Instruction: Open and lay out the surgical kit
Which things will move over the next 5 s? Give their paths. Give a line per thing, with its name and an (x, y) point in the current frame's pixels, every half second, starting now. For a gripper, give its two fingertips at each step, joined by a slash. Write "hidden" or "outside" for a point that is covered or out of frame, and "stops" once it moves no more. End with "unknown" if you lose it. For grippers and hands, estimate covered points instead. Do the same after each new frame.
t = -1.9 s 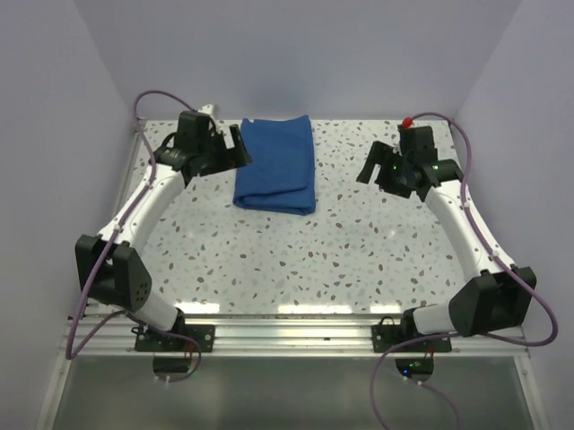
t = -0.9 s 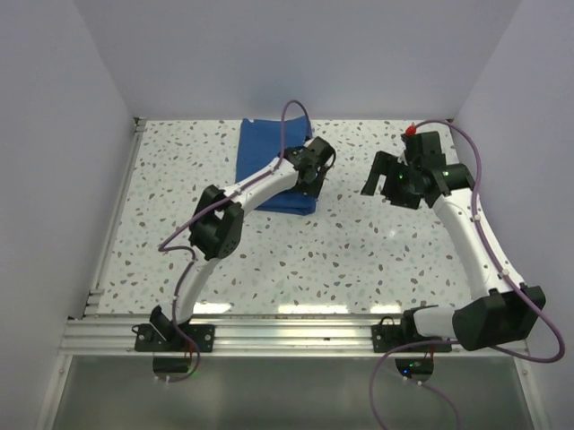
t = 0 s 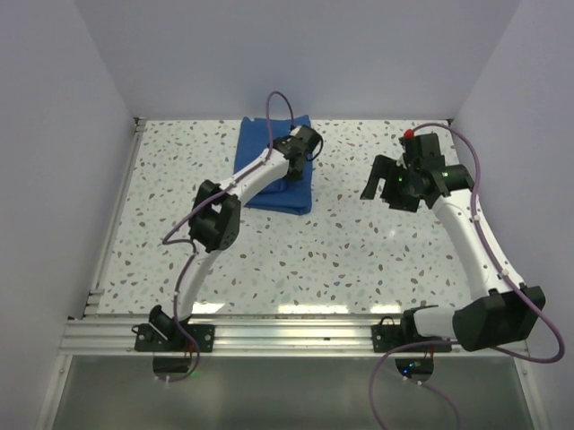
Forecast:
blue surgical drape: (274, 166) (239, 168) (233, 170) (231, 170) (231, 170) (255, 167) (273, 171) stops
robot's left gripper: (285, 177)/(285, 177) (171, 172)/(182, 164) (174, 216)/(193, 201) (184, 212)/(186, 210) (186, 208)/(186, 208) (185, 209)/(185, 209) (188, 209)/(188, 209) (178, 223)/(195, 213) (179, 232)/(195, 223) (178, 242)/(194, 233) (176, 242)/(192, 232)
robot's right gripper: (362, 196)/(389, 205) (269, 161)/(295, 159) (241, 200)/(265, 197) (238, 213)/(253, 210) (249, 209)/(249, 209) (321, 177)/(321, 177) (388, 199)/(410, 213) (381, 150)/(400, 165) (356, 139)/(371, 153) (355, 152)/(362, 157) (360, 156)/(360, 156)

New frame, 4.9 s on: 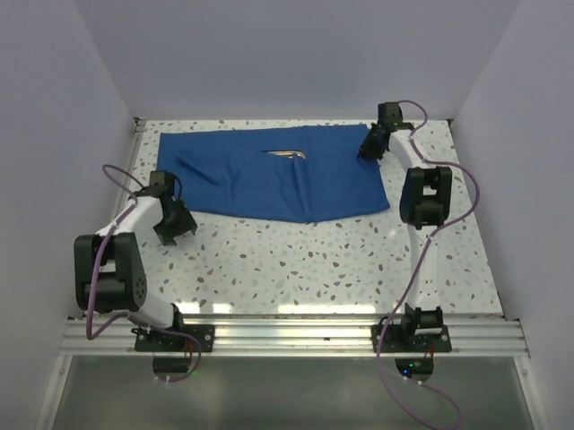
blue surgical drape: (276, 173) (276, 174) (282, 185) (293, 203) (299, 215) (300, 216) (298, 217) (289, 216) (282, 228) stops
steel instrument tray: (273, 170) (273, 170) (273, 177) (279, 189) (283, 198) stops
thin steel tweezers: hidden hidden (302, 185) (308, 196) (314, 205) stops
thin steel tweezers: hidden hidden (298, 185) (304, 195) (309, 204) stops
flat steel scalpel handle: hidden hidden (293, 184) (299, 194) (304, 203) stops
steel surgical scissors: hidden hidden (261, 182) (266, 191) (269, 200) stops
robot's left gripper: (177, 243)/(193, 233) (155, 209)/(179, 193) (147, 216)/(170, 199) (151, 217)/(172, 199) (199, 181)/(217, 167) (223, 160)/(239, 148) (222, 170)/(222, 170) (183, 242)/(183, 242) (175, 285)/(208, 277) (173, 202)/(200, 188) (168, 180)/(189, 165)
robot's right gripper: (360, 156)/(360, 156) (341, 160)/(342, 161) (354, 251)/(354, 251) (370, 298)/(370, 298) (375, 323)/(375, 323) (376, 321)/(376, 321) (373, 307)/(373, 307) (369, 270)/(369, 270) (359, 312)/(389, 313) (376, 195)/(407, 208) (388, 193)/(411, 209)

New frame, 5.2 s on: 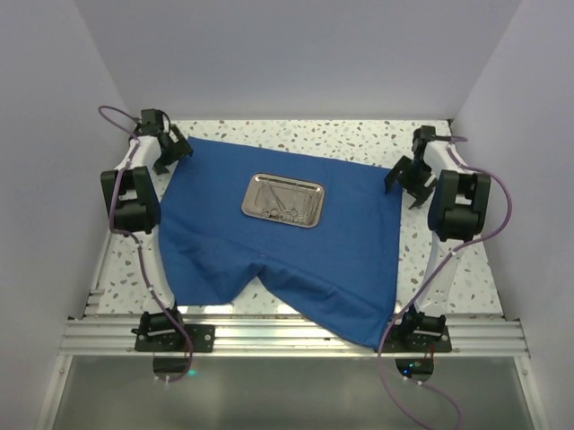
blue surgical drape: (281, 232) (281, 228) (286, 211) stops
steel instrument tray: (283, 200) (283, 197) (283, 171) stops
thin steel tweezers: (314, 206) (316, 202) (315, 172) (317, 173) stops
thin steel tweezers: (309, 205) (310, 202) (309, 172) stops
flat steel scalpel handle: (304, 203) (305, 201) (304, 171) stops
steel surgical scissors: (269, 202) (270, 199) (269, 174) stops
robot's left gripper: (169, 171)/(190, 156) (196, 154)/(196, 154) (182, 146)/(182, 146) (156, 156)/(172, 137) (162, 148)/(181, 129) (185, 181)/(210, 167) (185, 208)/(209, 196) (185, 211)/(209, 199) (185, 214)/(209, 203) stops
robot's right gripper: (388, 192)/(409, 207) (389, 187)/(389, 187) (380, 145)/(380, 145) (388, 144)/(397, 157) (384, 136)/(399, 157) (304, 146)/(329, 155) (324, 157)/(329, 158) (315, 165)/(320, 167) (317, 172)/(321, 173) (317, 175)/(317, 175) (321, 174)/(321, 174)

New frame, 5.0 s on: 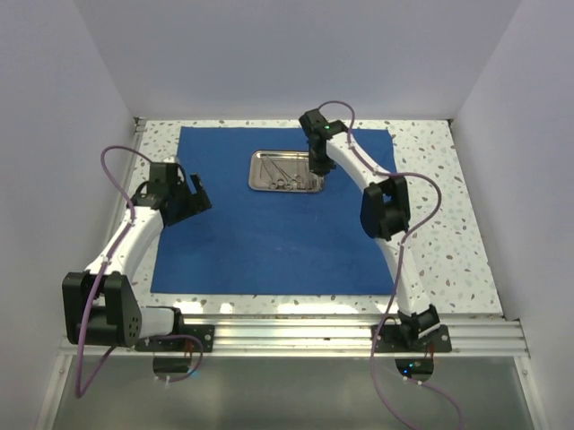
thin steel tweezers: (318, 177) (363, 205) (361, 243) (352, 245) stops
thin steel tweezers: (311, 173) (311, 173) (311, 173) (311, 173) (311, 173) (311, 173) (311, 173) (311, 173) (311, 175) (329, 183) (357, 233)
robot's left gripper: (186, 216)/(210, 206) (186, 206)/(210, 196) (187, 207)/(211, 197) (186, 208)/(211, 197) (185, 217)/(209, 205) (184, 225)/(208, 213) (178, 225)/(203, 213) (175, 227)/(201, 215) (173, 228)/(199, 216) (175, 224)/(201, 213) (183, 214)/(209, 203)
robot's right gripper: (321, 174)/(321, 174) (362, 202)/(362, 202) (356, 237)/(381, 238) (339, 191)/(363, 194) (307, 153)/(322, 155) (307, 170)/(313, 171) (313, 164)/(317, 165) (311, 164)/(315, 166) (312, 165)/(312, 165) (328, 172)/(328, 172) (357, 228)/(358, 228)

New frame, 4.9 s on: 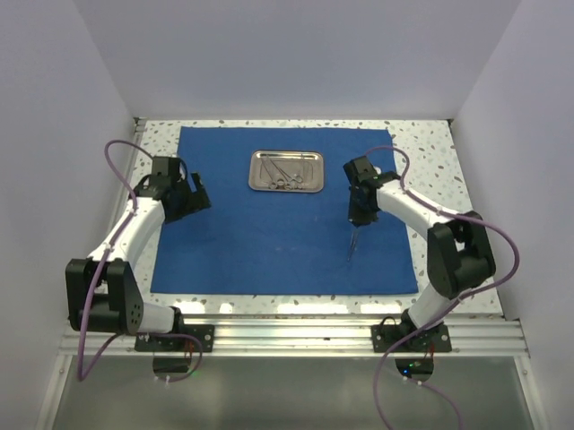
flat steel scalpel handle: (306, 172) (306, 172) (306, 172) (306, 172) (307, 174) (316, 181) (355, 206) (355, 239) (355, 245) stops
robot's left gripper: (183, 216)/(208, 206) (185, 212)/(210, 202) (184, 215)/(210, 205) (182, 220)/(207, 209) (179, 220)/(204, 210) (182, 209)/(207, 199) (220, 177)/(243, 170) (257, 158)/(277, 151) (269, 176)/(284, 171) (271, 173)/(277, 171) (273, 173)/(273, 173)
robot's right gripper: (357, 223)/(357, 223) (343, 210)/(365, 213) (309, 155)/(323, 157) (302, 164)/(315, 166) (309, 169)/(311, 169) (314, 172)/(314, 172) (357, 199)/(357, 199) (352, 224)/(382, 227) (360, 226)/(392, 229) (365, 230)/(397, 232) (365, 231)/(397, 232)

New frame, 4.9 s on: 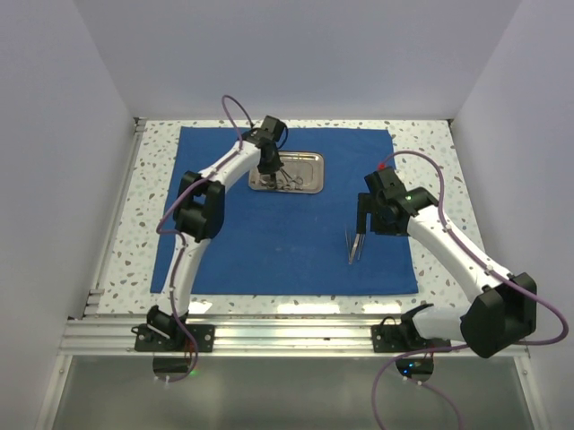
steel surgical scissors: (272, 175) (270, 175) (261, 175) (253, 201) (249, 211) (240, 216) (230, 224) (226, 240) stops
robot's left gripper: (273, 173)/(273, 173) (275, 174)/(275, 174) (258, 175)/(258, 175) (228, 218)/(231, 217) (240, 199)/(256, 198) (251, 201)/(251, 201) (231, 210)/(231, 210) (219, 208)/(239, 210) (256, 156)/(273, 156) (267, 170)/(280, 171) (273, 172)/(277, 172)
robot's right gripper: (365, 230)/(397, 232) (362, 230)/(393, 232) (358, 231)/(388, 233) (354, 231)/(383, 233) (355, 231)/(384, 233) (356, 232)/(386, 233) (354, 232)/(383, 233) (354, 233)/(384, 234) (358, 236)/(388, 237) (364, 241)/(395, 242) (365, 241)/(396, 242)

